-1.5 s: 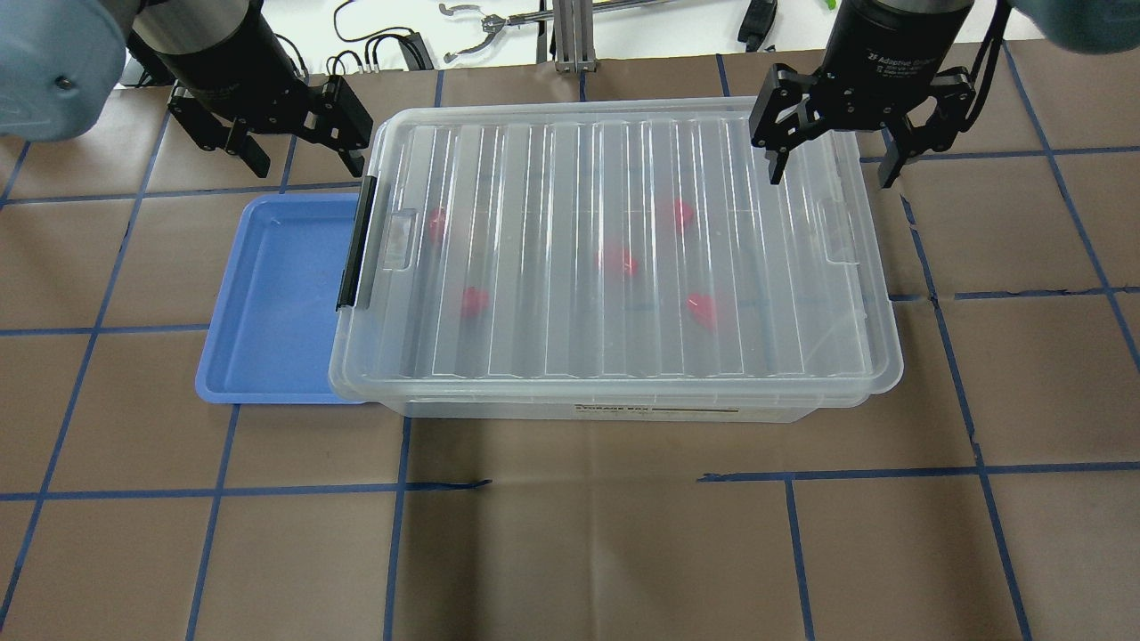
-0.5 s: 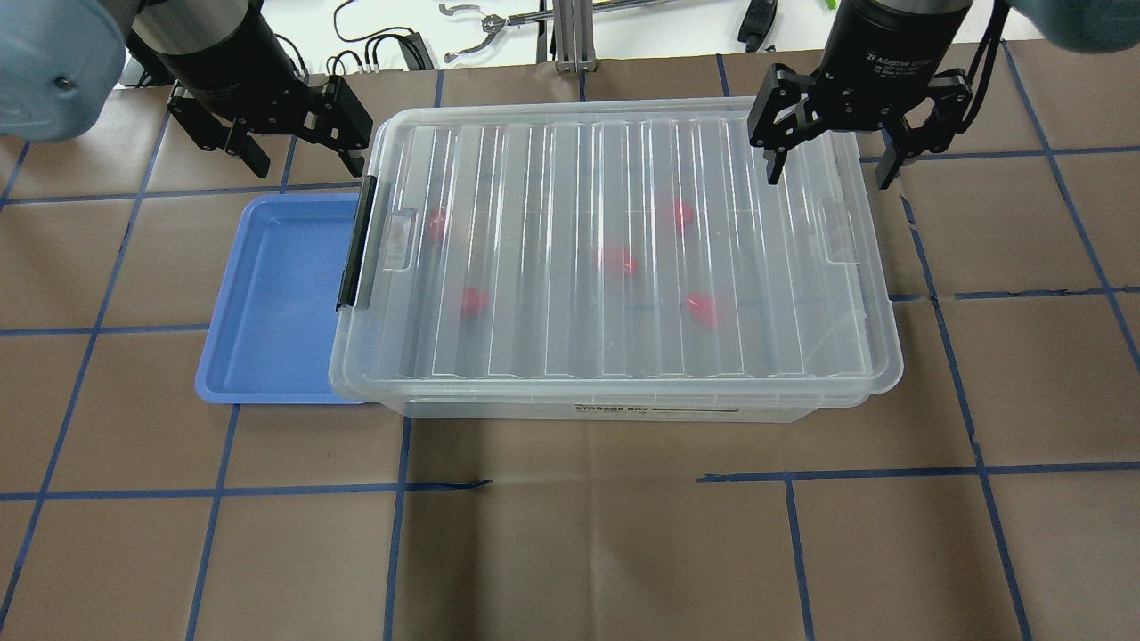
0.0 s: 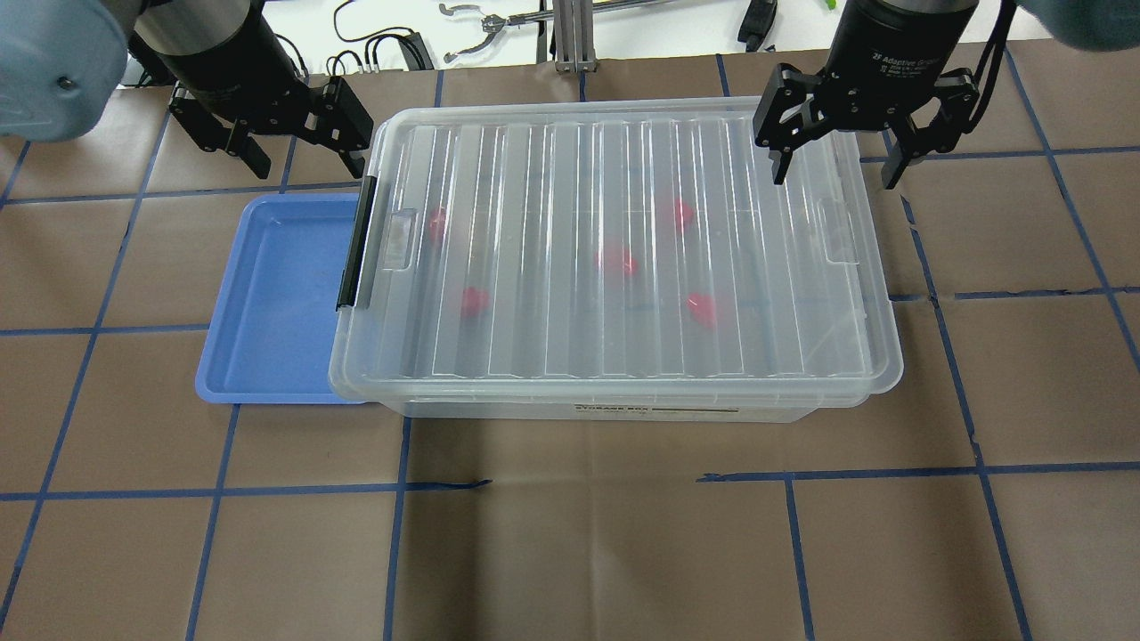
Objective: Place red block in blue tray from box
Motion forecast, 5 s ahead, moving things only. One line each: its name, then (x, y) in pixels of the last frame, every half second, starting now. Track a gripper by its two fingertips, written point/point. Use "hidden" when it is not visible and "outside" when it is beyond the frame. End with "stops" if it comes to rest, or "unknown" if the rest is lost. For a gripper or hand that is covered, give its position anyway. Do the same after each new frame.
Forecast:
robot's right gripper: (780, 178)/(880, 183) (779, 187)/(881, 192) (777, 202)/(878, 206) (775, 202)/(875, 206) (776, 197)/(876, 201) (823, 171)/(920, 169) (870, 183)/(960, 182) (874, 191)/(962, 191) (875, 195)/(961, 195) (867, 211)/(951, 211) (867, 241)/(947, 234)

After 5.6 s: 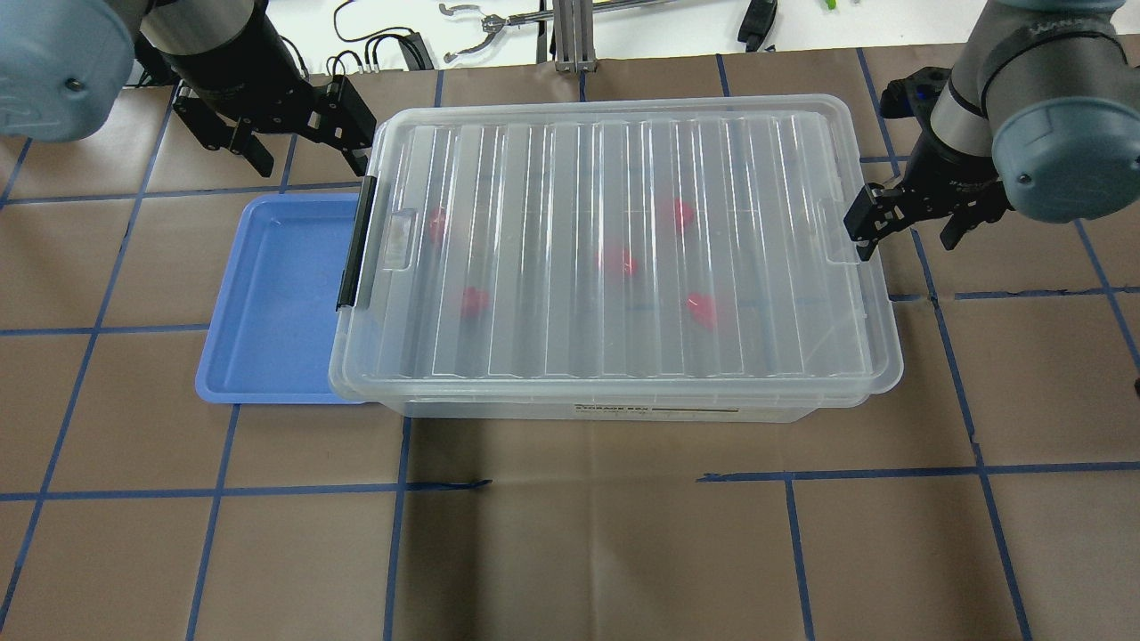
clear plastic box lid: (616, 246) (621, 245) (630, 242) (658, 243) (688, 245) (715, 246) (733, 246) (751, 246) (766, 246) (778, 246) (783, 246)
robot's left gripper: (274, 170)/(360, 168) (274, 170)/(360, 169) (275, 170)/(361, 169) (274, 170)/(361, 169) (274, 170)/(360, 169) (274, 170)/(360, 169) (274, 170)/(360, 168) (277, 169)/(363, 168) (282, 166)/(364, 177) (293, 164)/(354, 204) (309, 162)/(342, 221)
robot's right gripper: (864, 254)/(942, 244) (865, 257)/(941, 244) (869, 250)/(944, 235) (904, 237)/(982, 223) (932, 236)/(1012, 226) (955, 236)/(1037, 228) (987, 236)/(1070, 229) (1001, 235)/(1085, 228) (1010, 230)/(1095, 224) (1026, 232)/(1112, 226) (1030, 231)/(1116, 226)

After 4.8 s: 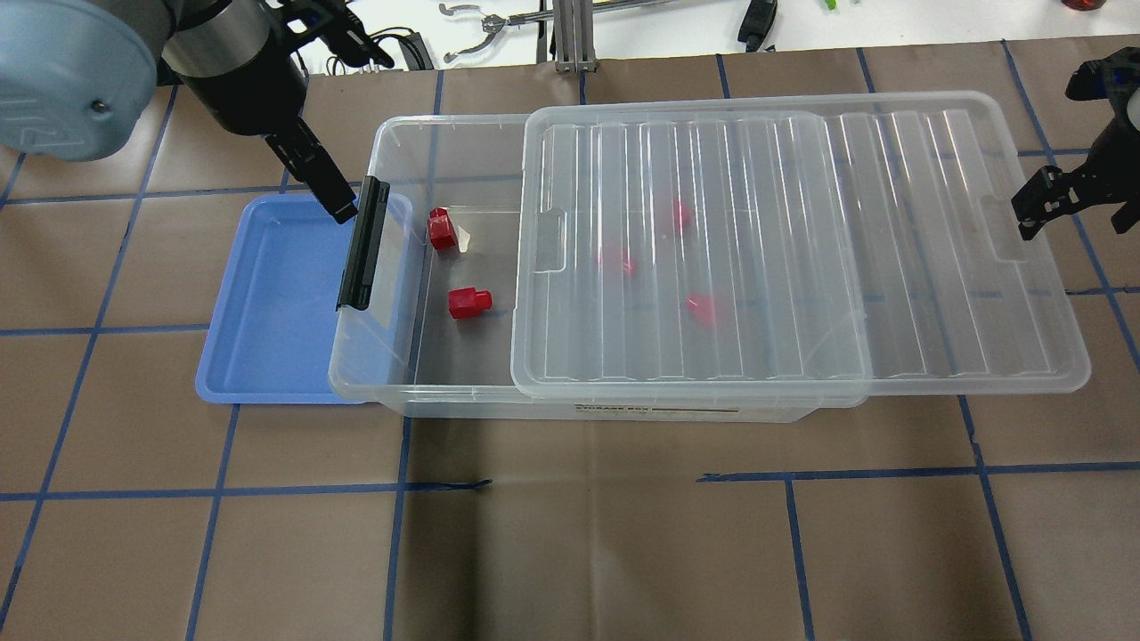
robot's left gripper: (302, 162)/(347, 215) (319, 166)/(340, 228) (327, 171)/(334, 236) (331, 178)/(338, 242) (349, 202)/(352, 265) (393, 211)/(391, 272) (448, 228)/(445, 285) (462, 264)/(459, 319) (469, 281)/(466, 334) (472, 302)/(470, 326) (468, 287)/(466, 309)
robot's right gripper: (1028, 232)/(1114, 226) (1033, 231)/(1120, 225) (1040, 231)/(1127, 225) (1056, 223)/outside (1054, 152)/outside (939, 92)/(1041, 89) (776, 127)/(877, 128) (761, 152)/(861, 153) (789, 151)/(890, 156) (784, 151)/(885, 157) (780, 151)/(880, 158)

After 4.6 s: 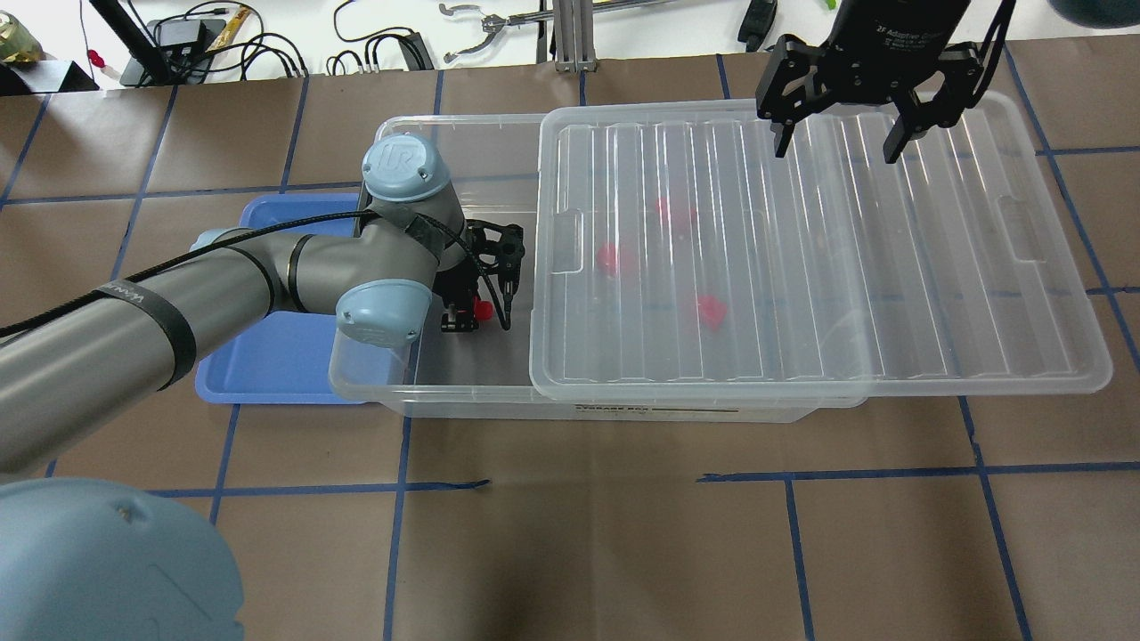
red block: (474, 310) (455, 289) (430, 267) (390, 241) (338, 217) (270, 219) (256, 239) (276, 263) (297, 280) stops
robot's left gripper: (473, 303)/(471, 323) (463, 282)/(461, 305) (439, 264)/(437, 289) (410, 236)/(408, 264) (343, 209)/(344, 238) (260, 213)/(260, 240) (249, 230)/(248, 254) (279, 259)/(277, 281) (296, 266)/(294, 298) (295, 248)/(294, 298) (291, 232)/(304, 283)
robot's right gripper: (782, 151)/(883, 157) (780, 152)/(880, 158) (779, 152)/(880, 158) (780, 153)/(880, 159) (780, 153)/(880, 159) (780, 153)/(880, 159) (781, 153)/(881, 159) (808, 146)/(908, 149) (979, 129)/(1081, 129) (1102, 145)/outside (1107, 197)/outside

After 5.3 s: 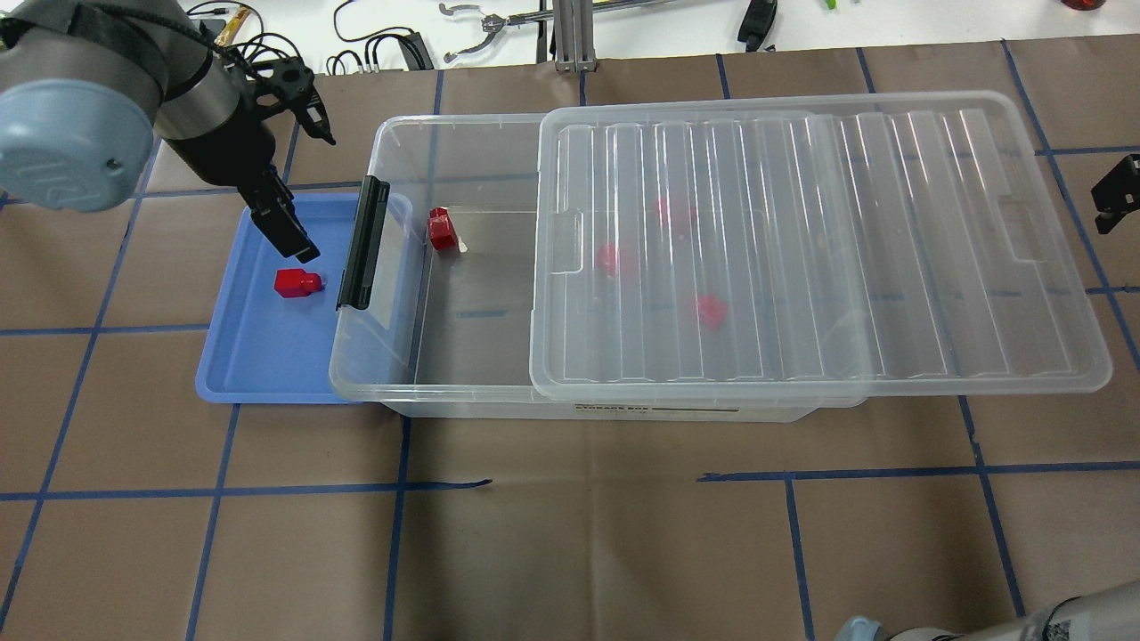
clear plastic box lid: (802, 246) (788, 247) (765, 249) (728, 249) (693, 248) (654, 246) (622, 246) stops
robot's left gripper: (286, 204)/(312, 255) (266, 156)/(323, 207) (257, 151)/(338, 182) (266, 169)/(356, 179) (265, 171)/(356, 180) (265, 169)/(356, 179) (266, 165)/(356, 175) (265, 164)/(354, 174) (262, 161)/(352, 170) stops
robot's right gripper: (1104, 226)/outside (1079, 241)/outside (1034, 252)/(1116, 251) (991, 255)/(1070, 252) (956, 251)/(1032, 244) (914, 246)/(988, 240) (883, 244)/(956, 239) (886, 202)/(965, 196) (813, 140)/(907, 137) (768, 151)/(868, 150) (763, 171)/(861, 169)

